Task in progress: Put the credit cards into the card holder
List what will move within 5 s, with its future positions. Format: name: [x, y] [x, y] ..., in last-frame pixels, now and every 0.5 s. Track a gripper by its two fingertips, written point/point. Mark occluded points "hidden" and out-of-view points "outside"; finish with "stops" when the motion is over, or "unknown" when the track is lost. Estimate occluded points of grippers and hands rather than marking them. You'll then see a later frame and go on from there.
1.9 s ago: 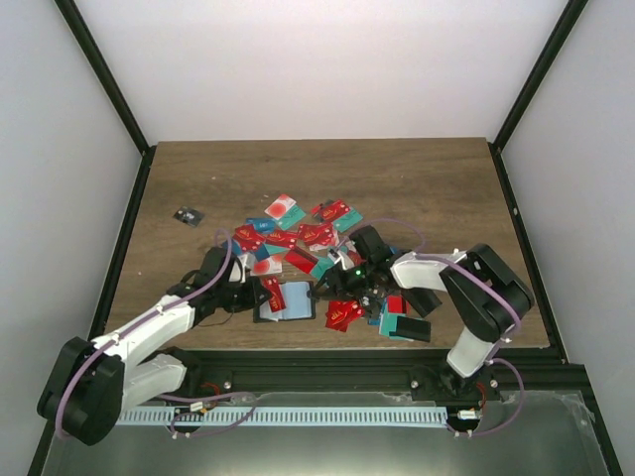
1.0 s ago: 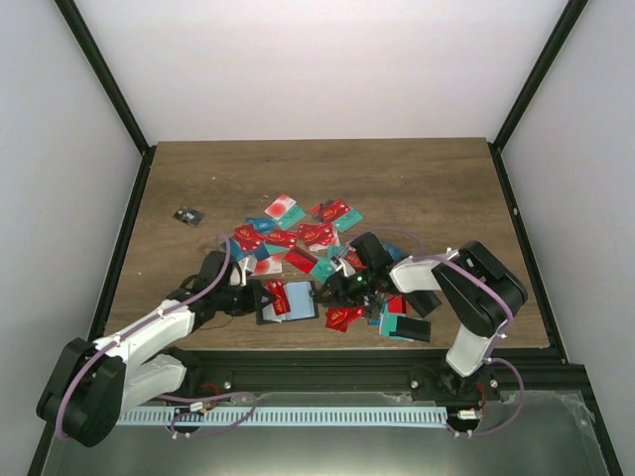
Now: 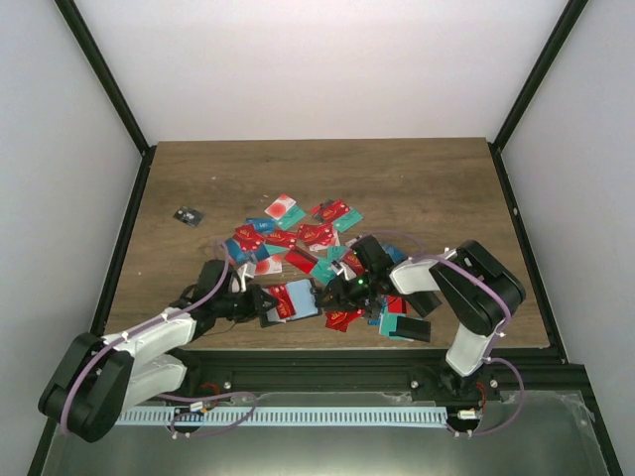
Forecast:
red VIP credit card: [282, 301] [283, 303] [286, 304] [290, 304] [295, 302] [298, 300] [301, 300] [296, 301] stops
robot's left gripper: [278, 302]/[279, 301] [280, 303]/[280, 303] [283, 304]/[283, 304] [287, 304]/[287, 304] [291, 302]/[291, 302] [293, 299]/[293, 299] [297, 299]/[297, 299] [289, 303]/[297, 298] [278, 303]/[293, 294] [279, 300]/[281, 298] [285, 306]/[285, 306]
robot's right gripper: [316, 305]/[324, 308] [316, 306]/[324, 310] [316, 306]/[323, 310] [315, 306]/[322, 309] [313, 305]/[321, 308] [313, 305]/[320, 308] [312, 305]/[319, 308] [314, 303]/[322, 306] [320, 294]/[329, 297] [312, 296]/[322, 298] [304, 298]/[314, 300]

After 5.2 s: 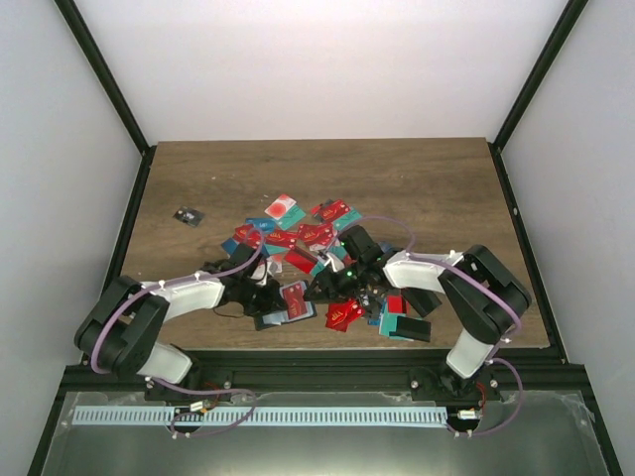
red VIP credit card: [294, 301] [295, 301] [295, 301] [295, 301] [294, 301] [282, 304] [275, 305] stops
robot's left gripper: [287, 307]/[288, 307] [288, 307]/[288, 307] [288, 307]/[289, 307] [289, 307]/[289, 307] [285, 297]/[290, 295] [270, 286]/[280, 283] [237, 264]/[250, 259] [273, 271]/[282, 269] [318, 287]/[326, 288] [323, 298]/[330, 299] [329, 304]/[335, 304]
robot's right gripper: [304, 299]/[313, 301] [300, 299]/[309, 301] [299, 303]/[309, 306] [293, 302]/[303, 303] [291, 302]/[300, 304] [278, 300]/[288, 302] [237, 271]/[248, 268] [301, 266]/[321, 267] [347, 306]/[365, 320] [349, 312]/[360, 328] [350, 307]/[358, 322]

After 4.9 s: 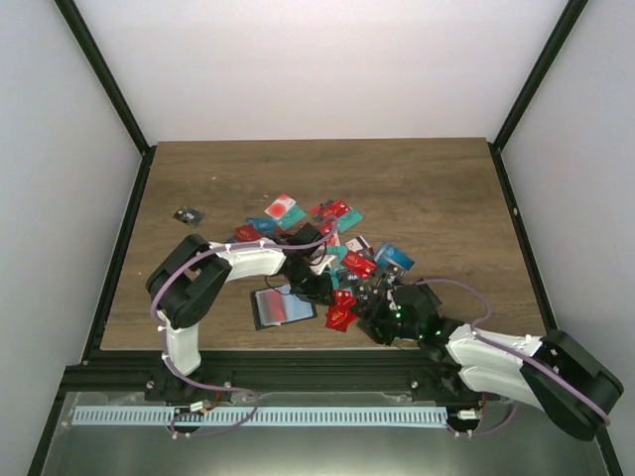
red VIP credit card: [341, 309] [344, 310] [345, 310] [345, 310] [341, 299] [332, 263] [323, 263] [320, 261] [310, 263] [289, 283] [272, 303]
robot's left gripper: [328, 303]/[334, 304] [335, 307]/[341, 308] [337, 309]/[342, 309] [336, 309]/[341, 309] [329, 292]/[340, 293] [294, 258]/[306, 258] [295, 262]/[300, 264] [303, 260]/[305, 261] [309, 255]/[309, 255] [284, 280]/[285, 280] [266, 304]/[267, 303]
robot's right gripper: [350, 308]/[358, 322] [348, 307]/[354, 318] [352, 313]/[356, 317] [354, 316]/[354, 317] [348, 301]/[348, 301] [342, 266]/[342, 266] [335, 263]/[335, 263] [333, 261]/[333, 261] [330, 255]/[330, 255] [329, 256]/[331, 256] [327, 277]/[332, 279]

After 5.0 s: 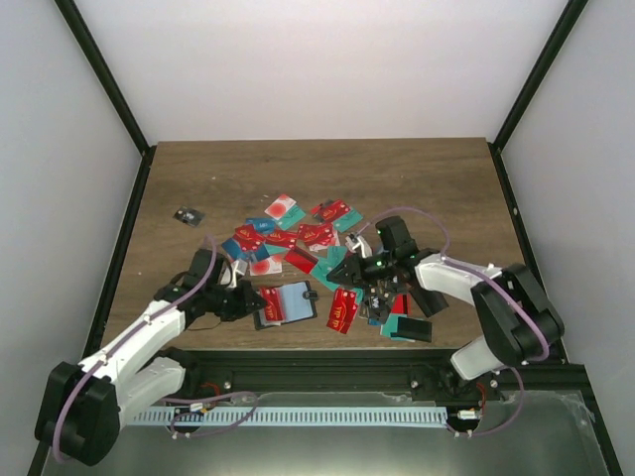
red VIP credit card: [271, 304] [273, 303] [276, 302] [279, 302] [282, 303] [280, 304] [282, 304] [284, 304] [287, 304] [290, 302] [294, 301]
robot's left gripper: [266, 303]/[267, 303] [269, 303]/[269, 303] [272, 301]/[273, 301] [275, 301]/[276, 301] [277, 302]/[278, 302] [274, 304]/[274, 304] [277, 304]/[278, 303] [280, 303]/[280, 302] [283, 303]/[284, 302] [286, 301]/[286, 301] [292, 301]/[292, 301]
robot's right gripper: [327, 278]/[332, 280] [320, 289]/[325, 291] [320, 294]/[325, 296] [320, 298]/[324, 300] [317, 297]/[321, 299] [315, 297]/[319, 299] [314, 298]/[318, 300] stops

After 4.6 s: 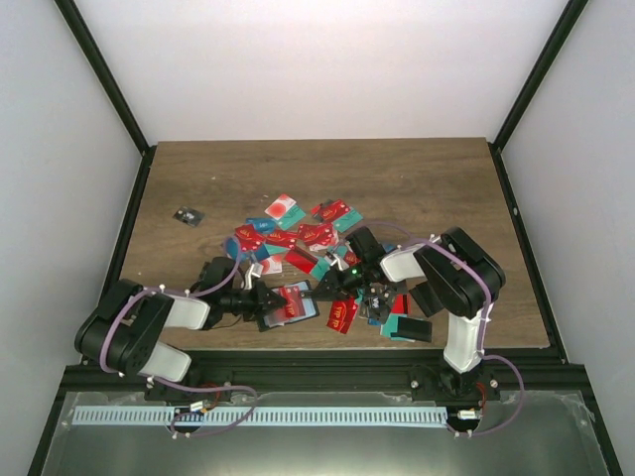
red VIP credit card: [291, 301] [296, 301] [295, 301] [295, 301] [295, 301] [295, 301] [295, 301] [293, 300] [286, 303] [275, 306] [275, 306]
robot's left gripper: [287, 301]/[287, 301] [293, 301]/[293, 300] [285, 303]/[290, 298] [282, 298]/[284, 296] [288, 304]/[289, 304] [288, 306]/[288, 306] [288, 306]/[289, 306] [287, 306]/[287, 306] [274, 298]/[276, 296] [257, 291]/[262, 289] [277, 289]/[280, 288]
robot's right gripper: [312, 296]/[315, 298] [311, 296]/[314, 298] [310, 289]/[314, 290] [307, 287]/[314, 289] [307, 295]/[314, 297] [305, 299]/[314, 301] [300, 303]/[310, 305] [293, 304]/[302, 306] [282, 305]/[291, 306] [262, 292]/[273, 289] [308, 287]/[324, 288]

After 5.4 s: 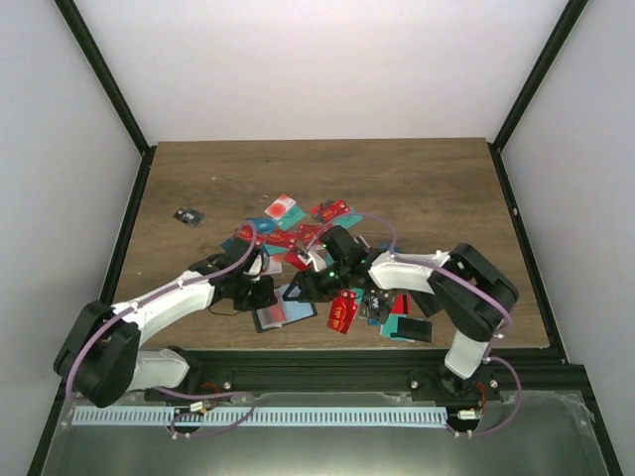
robot's left gripper: [276, 301]/[277, 301] [266, 314]/[267, 314] [267, 313]/[267, 313] [260, 305]/[261, 305] [265, 290]/[267, 289] [301, 283]/[306, 282] [346, 282]/[356, 282] [337, 288]/[353, 289] [332, 290]/[349, 293] [339, 292]/[353, 294] [336, 299]/[346, 299]
robot's right gripper: [284, 297]/[298, 299] [279, 298]/[293, 300] [268, 307]/[279, 308] [262, 306]/[274, 308] [261, 287]/[271, 289] [325, 278]/[344, 282] [369, 283]/[394, 294] [364, 292]/[382, 302] [347, 302]/[360, 313] [345, 304]/[356, 314] [343, 305]/[353, 314]

